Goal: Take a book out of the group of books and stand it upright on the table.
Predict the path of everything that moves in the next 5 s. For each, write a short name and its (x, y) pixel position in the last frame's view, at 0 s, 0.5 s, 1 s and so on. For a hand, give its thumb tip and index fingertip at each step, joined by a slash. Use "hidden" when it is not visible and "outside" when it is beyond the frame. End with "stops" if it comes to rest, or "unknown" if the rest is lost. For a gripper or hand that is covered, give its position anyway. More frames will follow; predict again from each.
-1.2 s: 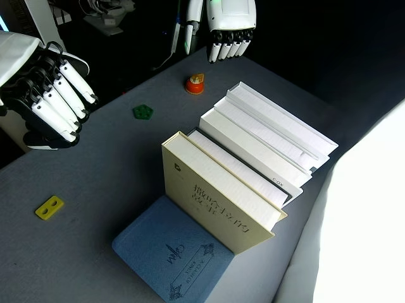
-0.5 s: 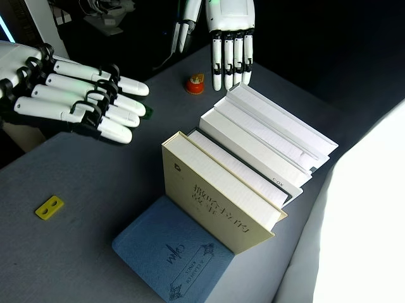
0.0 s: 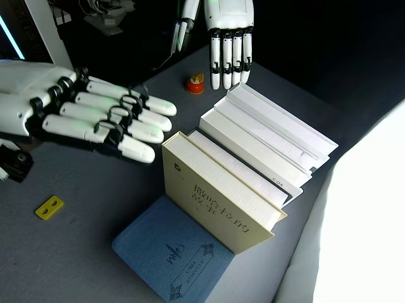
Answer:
black hardcover book: (227, 186) (227, 186) (227, 186) (227, 186) (223, 182) (220, 179) (209, 170) (197, 161) (186, 155) (182, 157) (184, 164)
left robot hand: (114, 95)/(173, 110) (149, 73)/(199, 99) (172, 78)/(222, 114) (171, 89)/(218, 129) (164, 87)/(208, 127) (157, 85)/(199, 126) (143, 80)/(182, 116) (128, 77)/(167, 105) (117, 82)/(157, 102) (108, 102)/(147, 116) (106, 114)/(142, 132)

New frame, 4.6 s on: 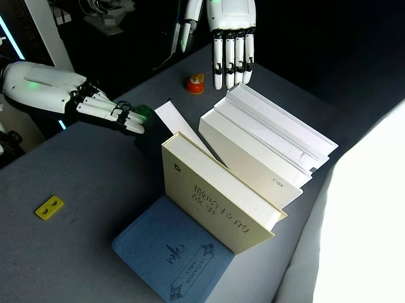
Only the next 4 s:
black hardcover book: (182, 158) (184, 166) (185, 169) (185, 169) (187, 174) (187, 179) stops
left robot hand: (106, 106)/(145, 119) (106, 116)/(141, 135) (99, 109)/(135, 127) (111, 89)/(152, 106) (122, 97)/(165, 118) (113, 101)/(153, 126) (108, 91)/(128, 122) (106, 84)/(103, 118) (102, 77)/(96, 111)
right robot hand: (183, 51)/(218, 88) (183, 51)/(218, 88) (184, 51)/(218, 88) (184, 51)/(217, 88) (183, 51)/(217, 88) (184, 52)/(217, 88) (190, 53)/(219, 79) (196, 54)/(220, 68) (196, 55)/(215, 66)

